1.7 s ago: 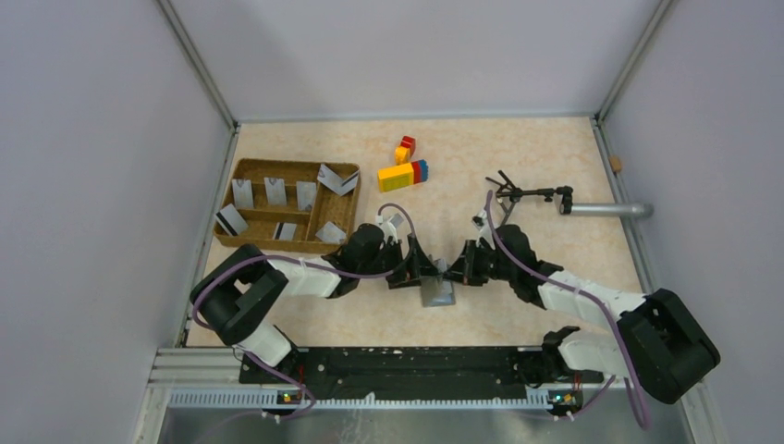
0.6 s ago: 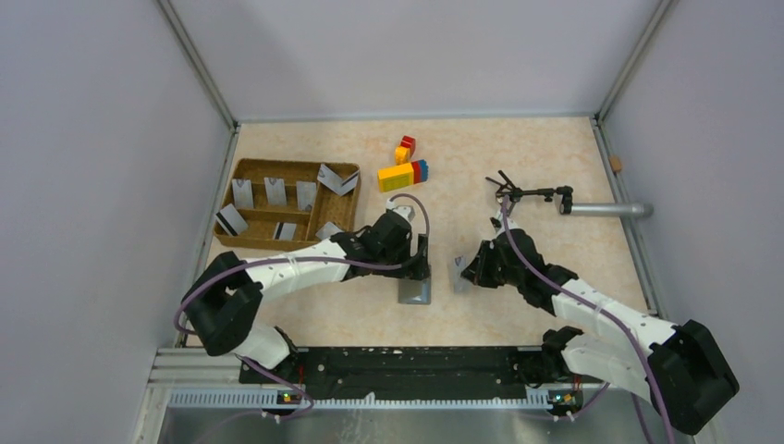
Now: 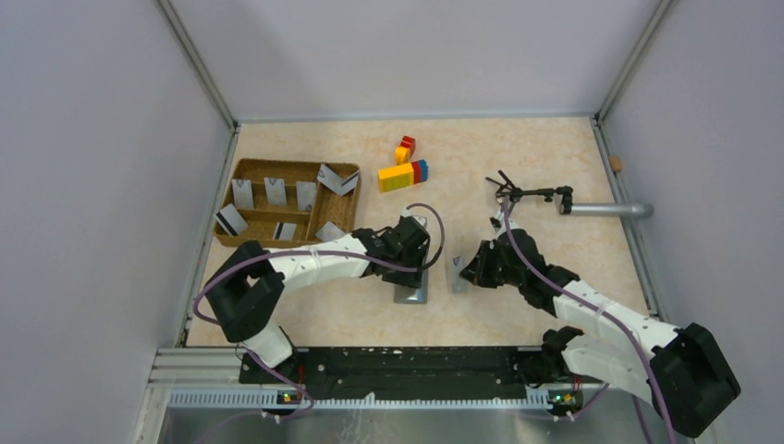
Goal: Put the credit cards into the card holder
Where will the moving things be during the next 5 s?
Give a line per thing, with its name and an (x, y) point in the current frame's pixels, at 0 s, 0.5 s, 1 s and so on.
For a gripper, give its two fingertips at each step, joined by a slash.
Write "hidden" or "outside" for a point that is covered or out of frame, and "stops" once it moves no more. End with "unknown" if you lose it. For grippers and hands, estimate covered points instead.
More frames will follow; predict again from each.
silver credit card: (461, 275) (451, 273) (447, 273) (444, 277) (449, 276) (446, 277) (441, 279) stops
robot's left gripper: (403, 281)/(419, 284) (408, 281)/(408, 281) (401, 280)/(401, 280) (397, 282)/(397, 282) (392, 285)/(392, 285) (391, 286)/(391, 286) (394, 289)/(394, 289) (390, 289)/(400, 287) (391, 280)/(411, 277) (396, 286)/(419, 285) (400, 287)/(425, 286)
robot's right gripper: (461, 273)/(461, 273) (451, 271)/(451, 271) (450, 273)/(450, 273) (447, 277)/(447, 277) (451, 276)/(451, 276) (448, 276)/(448, 276) (440, 281)/(440, 281) stops

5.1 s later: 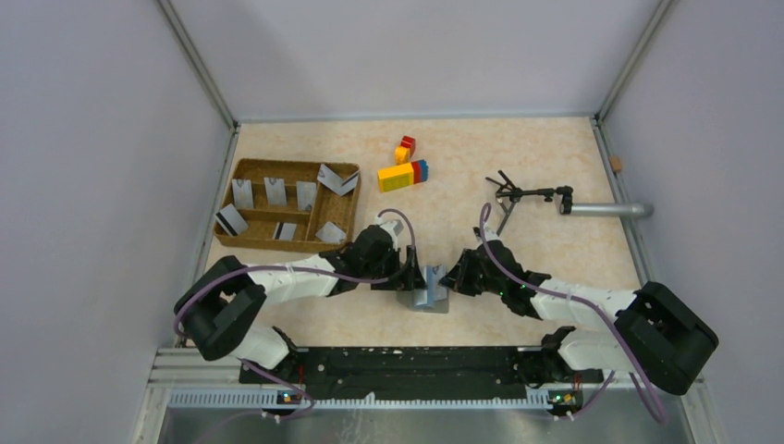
silver credit card: (439, 281) (439, 278) (439, 276) (437, 276) (434, 278) (431, 280) (430, 281) (430, 281) (419, 289) (411, 289) (409, 290)
robot's left gripper: (400, 286)/(425, 286) (398, 289)/(412, 289) (402, 293)/(407, 293) (403, 293)/(407, 293) (404, 294)/(407, 293) (405, 295)/(408, 294) (393, 290)/(415, 290) (384, 293)/(393, 293) (392, 298)/(392, 298) (392, 297)/(399, 297) (381, 292)/(400, 290)
robot's right gripper: (440, 281)/(440, 281) (452, 277)/(452, 277) (447, 273)/(447, 273) (440, 276)/(440, 276) (441, 278)/(441, 278) (436, 281)/(436, 281) (430, 280)/(430, 280) (429, 281)/(429, 281) (421, 288)/(421, 288) (415, 290)/(415, 290) (413, 289)/(413, 289)

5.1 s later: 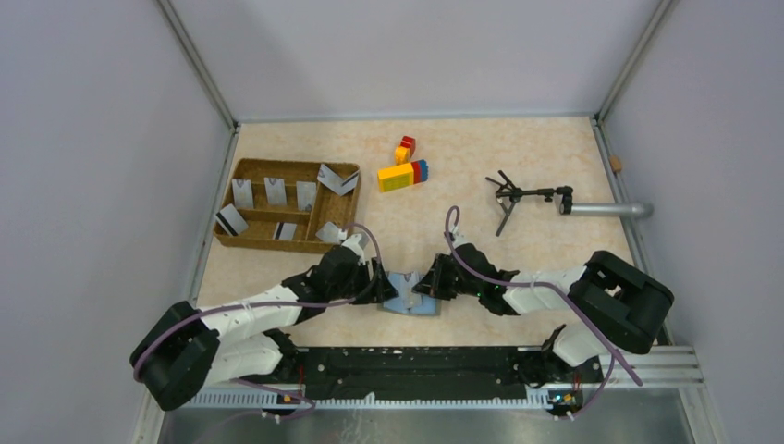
grey card holder with blue sleeves: (410, 294) (413, 293) (415, 293) stops
silver credit card: (409, 291) (414, 287) (426, 293) (422, 293) (418, 293) (408, 291) stops
robot's left gripper: (378, 295)/(397, 293) (387, 294)/(389, 294) (388, 293)/(390, 293) (388, 293)/(390, 293) (389, 293)/(390, 293) (388, 293)/(392, 293) (376, 291)/(391, 290) (385, 287)/(397, 286) (396, 289)/(401, 288) (375, 266)/(397, 262) (323, 185)/(351, 182)
robot's right gripper: (413, 289)/(413, 289) (415, 287)/(415, 287) (429, 292)/(429, 292) (425, 293)/(425, 293) (423, 292)/(423, 292) (410, 290)/(410, 290) (411, 288)/(419, 290) (416, 289)/(427, 291) (414, 291)/(417, 292) (417, 280)/(425, 280) (437, 258)/(446, 259)

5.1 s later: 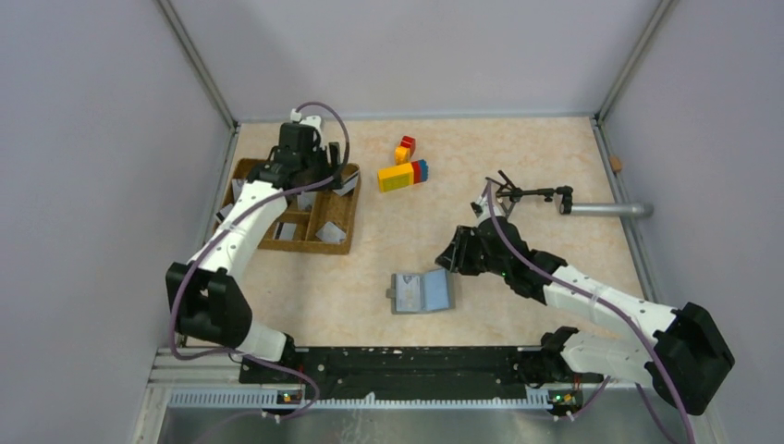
robot's left gripper: (316, 182)/(341, 180) (311, 169)/(326, 167) (306, 167)/(317, 165) (313, 173)/(321, 171) (316, 175)/(322, 174) (319, 173)/(325, 172) (324, 174)/(329, 173) (327, 176)/(332, 175) (335, 177)/(340, 176) (340, 178)/(344, 177) (344, 183)/(344, 183)

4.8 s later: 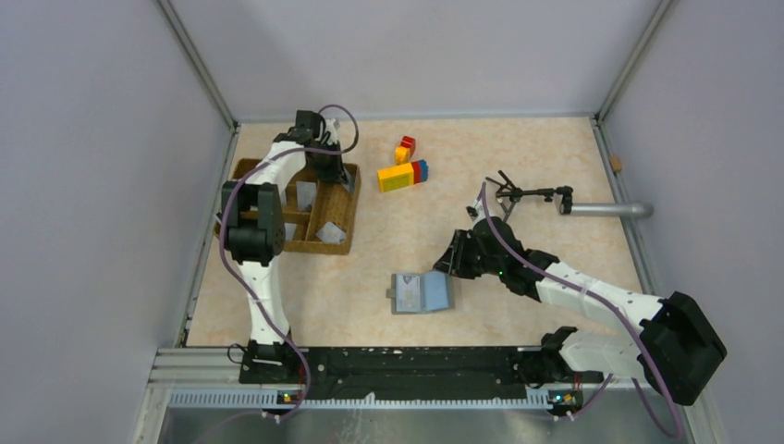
silver credit card: (347, 180) (341, 179) (335, 173) (352, 182) (402, 249) (416, 278) (421, 275) (425, 266) (420, 273) (412, 286) (413, 292)
robot's left gripper: (345, 182)/(346, 182) (338, 181)/(338, 181) (333, 173)/(333, 173) (331, 160)/(331, 160) (402, 266)/(402, 266) (415, 282)/(415, 282) (420, 275)/(423, 280) (431, 264)/(431, 264) (419, 267)/(419, 267) (413, 285)/(413, 285) (416, 292)/(416, 292)
robot's right gripper: (435, 266)/(440, 267) (435, 266)/(440, 266) (436, 266)/(441, 267) (445, 251)/(459, 251) (432, 272)/(441, 265) (422, 292)/(424, 290) (423, 287)/(423, 287) (426, 276)/(426, 276) (436, 280)/(450, 277) (444, 290)/(461, 292) (439, 293)/(454, 294)

